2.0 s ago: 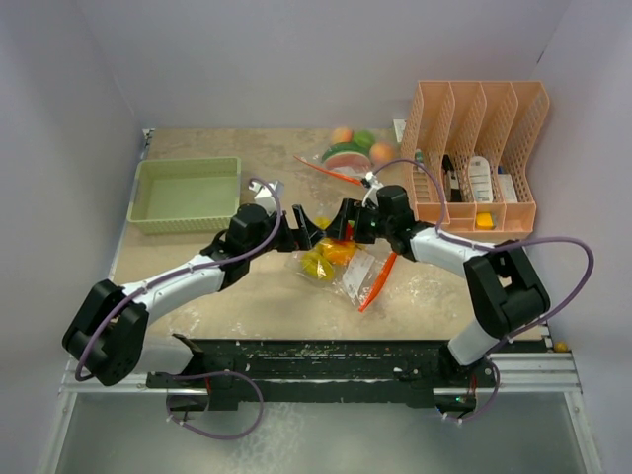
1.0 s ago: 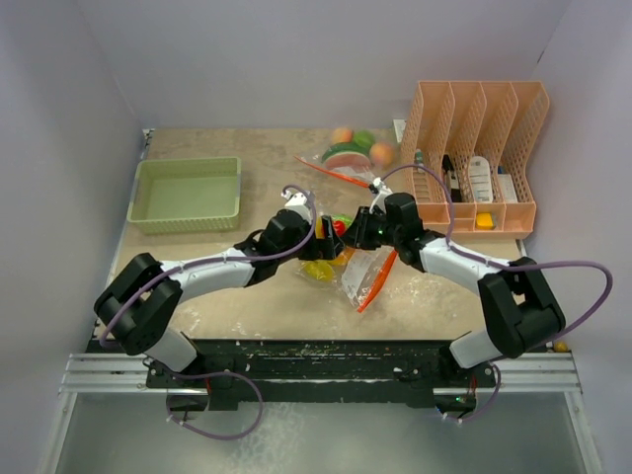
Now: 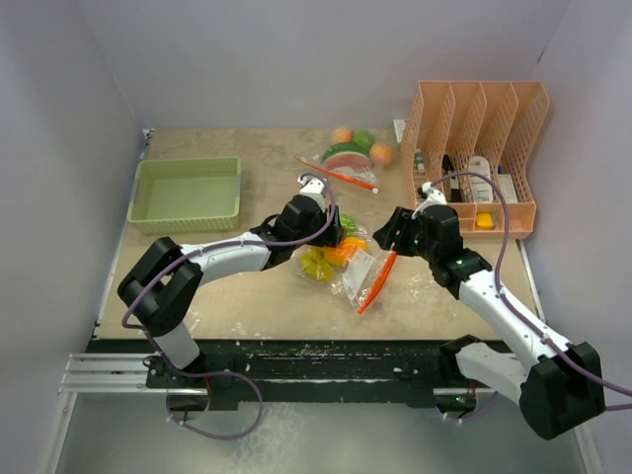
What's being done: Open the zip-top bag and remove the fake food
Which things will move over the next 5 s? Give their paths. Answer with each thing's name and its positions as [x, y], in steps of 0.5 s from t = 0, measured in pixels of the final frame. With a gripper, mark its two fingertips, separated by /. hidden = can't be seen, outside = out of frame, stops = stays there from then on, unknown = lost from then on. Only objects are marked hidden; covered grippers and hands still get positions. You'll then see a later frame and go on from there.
clear zip-top bag with orange zipper: [345, 261] [345, 261] [345, 261] [345, 261] [346, 261] [347, 261] [349, 260] [351, 257] [352, 257] [355, 254] [358, 253]
red fake fruit: [332, 243] [274, 220] [216, 197] [201, 192] stops
orange fake mango: [344, 250] [344, 250] [344, 250] [344, 250] [345, 250] [346, 250] [347, 250] [354, 254] [355, 256] [354, 250] [359, 251]
yellow fake starfruit: [316, 266] [316, 266] [316, 266] [316, 266] [316, 266] [316, 266] [317, 266] [325, 271] [329, 276] [340, 278] [342, 278]
yellow fake starfruit: hidden hidden [320, 234] [320, 234] [320, 234] [321, 234] [324, 235] [333, 238] [336, 237] hidden hidden
round green fake fruit: [342, 226] [342, 226] [342, 226] [342, 226] [342, 226] [342, 226] [343, 227] [352, 230] [353, 232] [340, 228] [345, 231]
robot's left gripper: [324, 229]/[343, 232] [315, 221]/[332, 223] [206, 177]/[224, 169] [188, 180]/[217, 165] [270, 198]/[300, 195] [297, 228]/[320, 228] [316, 234]/[317, 234] [328, 245]/[328, 245] [333, 255]/[333, 255] [336, 259]/[336, 259] [338, 261]/[338, 261]
robot's right gripper: [375, 234]/[391, 237] [374, 239]/[390, 242] [369, 243]/[385, 246] [370, 244]/[386, 247] [378, 265]/[388, 269] [386, 285]/[386, 285] [379, 277]/[379, 277] [364, 249]/[366, 251] [356, 257]/[373, 264] [359, 247]/[363, 249] [365, 246]/[377, 251]

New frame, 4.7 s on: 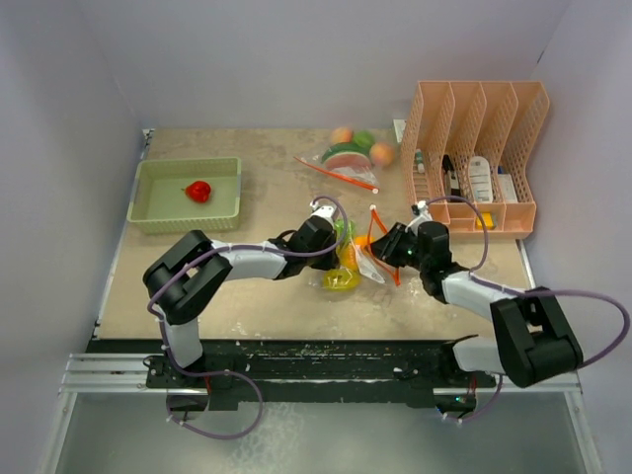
red fake fruit: [197, 192] [197, 192] [197, 192] [197, 192] [197, 192] [197, 192] [197, 192] hidden hidden hidden [185, 191]
orange fake mango: [357, 252] [361, 250] [370, 249] [385, 251] [390, 243] [381, 234] [366, 220] [271, 179] [221, 186] stops
yellow fake starfruit: [341, 278] [343, 278] [345, 279] [332, 277] [325, 276] stops
yellow fake starfruit: hidden hidden [346, 248] [331, 236] [323, 230] hidden hidden [322, 230] stops
robot's left gripper: [338, 260]/[338, 260] [341, 261]/[341, 261] [345, 260]/[345, 260] [326, 253]/[326, 253] [307, 236]/[329, 236] [351, 235]/[374, 245] [373, 237]/[388, 245] [295, 195]/[314, 195] [210, 198]/[227, 186] [204, 199]/[229, 183] [285, 209]/[314, 209]
robot's right gripper: [366, 247]/[370, 248] [358, 242]/[374, 250] [356, 240]/[368, 245] [381, 235]/[396, 240] [387, 219]/[402, 223] [370, 219]/[383, 221] [371, 216]/[384, 218] [373, 219]/[395, 223] [374, 223]/[395, 227] [374, 225]/[396, 229] [385, 237]/[405, 243]

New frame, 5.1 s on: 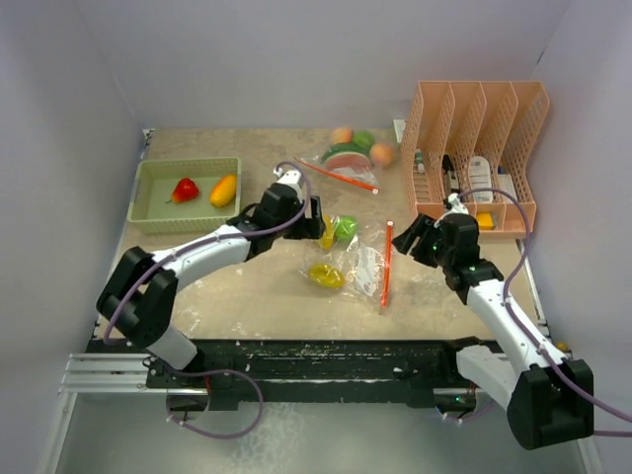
clear zip-top bag with orange zipper: [348, 259] [348, 259] [348, 259] [347, 258] [344, 256] [338, 256] [335, 259] [336, 258] [340, 258] [342, 257] [351, 254]
yellow fake starfruit: [325, 276] [325, 276] [325, 276] [325, 276] [322, 275] [316, 275] [312, 277] [316, 276] [321, 275] [327, 271] [352, 264]
yellow fake starfruit: [324, 231] [325, 231] [325, 232] [325, 232] [325, 232] [325, 234] [322, 235] [322, 234] [330, 235] [332, 233] [343, 235]
round green fake fruit: [345, 228] [345, 228] [345, 228] [345, 228] [346, 231] [345, 235] [344, 239] [343, 237] [348, 238] [352, 236] [366, 236]
robot's left gripper: [296, 225]/[324, 226] [313, 247]/[323, 248] [320, 251]/[320, 251] [320, 252]/[320, 252] [320, 252]/[320, 252] [302, 253]/[327, 256] [286, 265]/[298, 265] [298, 273]/[298, 273] [307, 270]/[307, 270] [303, 268]/[303, 268] [282, 255]/[282, 255]
robot's right gripper: [395, 240]/[412, 248] [402, 265]/[402, 265] [392, 258]/[392, 258] [380, 256]/[380, 256] [344, 266]/[350, 268] [337, 264]/[345, 263] [329, 270]/[332, 270] [325, 271]/[333, 269] [322, 282]/[329, 280] [333, 277]/[339, 276] [357, 270]/[364, 269]

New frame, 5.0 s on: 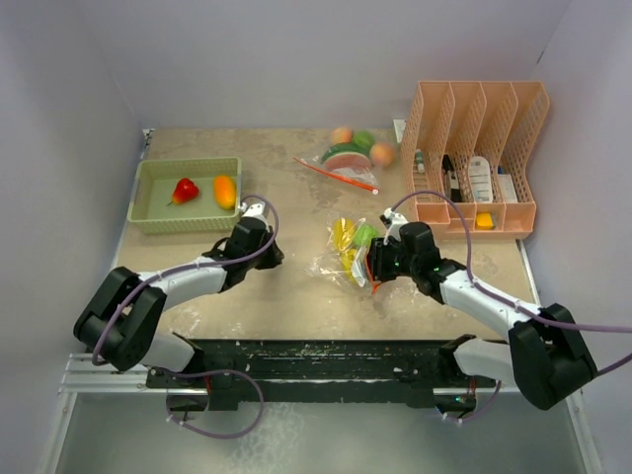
clear zip-top bag with orange zipper: [351, 254] [353, 254] [354, 254] [352, 255] [340, 258] [337, 253] [344, 261] stops
yellow fake starfruit: [352, 264] [357, 265] [357, 265] [357, 265] [368, 270] [374, 249] [375, 238] [349, 233] [337, 236] [331, 237] [320, 236]
yellow fake starfruit: [343, 235] [346, 235] [347, 236] [346, 236] [332, 232] [325, 232] stops
round green fake fruit: [365, 236] [369, 237] [369, 237] [369, 237] [352, 239] [347, 242] [350, 237] stops
robot's left gripper: [282, 255]/[282, 255] [290, 253]/[312, 252] [333, 267]/[335, 268] [317, 252]/[317, 252] [292, 252]/[292, 252] [285, 254]/[285, 254] [271, 247]/[292, 242] [302, 240]/[322, 239] [324, 226]/[344, 230] [331, 221]/[341, 224] [314, 219]/[326, 219]
robot's right gripper: [357, 270]/[364, 269] [362, 272]/[369, 272] [362, 273]/[369, 272] [362, 271]/[369, 270] [366, 266]/[373, 266] [378, 254]/[385, 254] [379, 242]/[386, 242] [348, 238]/[354, 237] [340, 237]/[345, 237] [334, 240]/[339, 239] [338, 244]/[348, 243]

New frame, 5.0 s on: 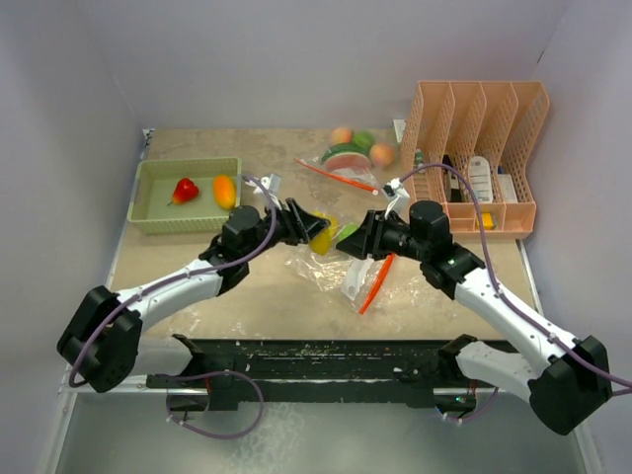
clear zip-top bag with orange zipper: [344, 261] [344, 261] [344, 261] [344, 261] [344, 261] [349, 261] [351, 260] [352, 260] [351, 263] [353, 264] [356, 266]
yellow fake starfruit: [320, 236] [242, 203] [217, 200] [202, 208] [196, 211] stops
yellow fake starfruit: [325, 230] [325, 230] [325, 230] [325, 230] [325, 230] [328, 231] [330, 234] [330, 235] [332, 239] [337, 245] [342, 251]
round green fake fruit: [350, 237] [350, 237] [350, 237] [350, 237] [350, 237] [351, 236] [352, 236] [353, 237] [354, 240] [358, 243] [362, 246]
robot's left gripper: [315, 219]/[327, 220] [231, 193]/[245, 185] [204, 196]/[217, 186] [196, 191]/[220, 173] [291, 210]/[317, 207] [316, 247]/[330, 247] [324, 246]/[324, 246] [323, 249]/[323, 249] [326, 254]/[326, 254] [327, 253]/[327, 253] [342, 253]/[342, 253]
robot's right gripper: [338, 244]/[348, 243] [346, 247]/[358, 246] [348, 252]/[360, 250] [351, 254]/[363, 253] [377, 253]/[384, 255] [386, 268]/[397, 272] [396, 278]/[397, 278] [387, 269]/[387, 269] [369, 260]/[370, 261] [364, 269]/[370, 272] [358, 264]/[368, 267]

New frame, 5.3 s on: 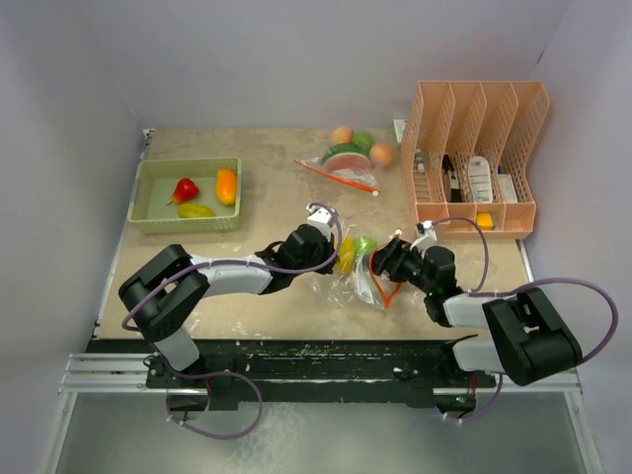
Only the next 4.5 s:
clear zip-top bag with orange zipper: [357, 267] [361, 261] [360, 255] [358, 251] [347, 248] [339, 250] stops
yellow fake starfruit: [346, 255] [345, 252] [342, 249] [340, 246] [330, 236] [322, 229] stops
robot's left gripper: [338, 258]/[338, 258] [340, 258]/[340, 258] [345, 260]/[345, 260] [342, 262]/[342, 262] [316, 241]/[316, 241] [300, 238]/[316, 238] [320, 214]/[345, 217] [348, 231]/[363, 228] [357, 238]/[366, 235] [357, 238]/[364, 234]
robot's right gripper: [361, 257]/[377, 261] [359, 247]/[377, 251] [343, 237]/[363, 238] [349, 238]/[365, 239] [362, 251]/[379, 251] [368, 251]/[385, 249] [354, 246]/[367, 238] [350, 251]/[362, 240] [352, 245]/[367, 235] [354, 246]/[369, 236]

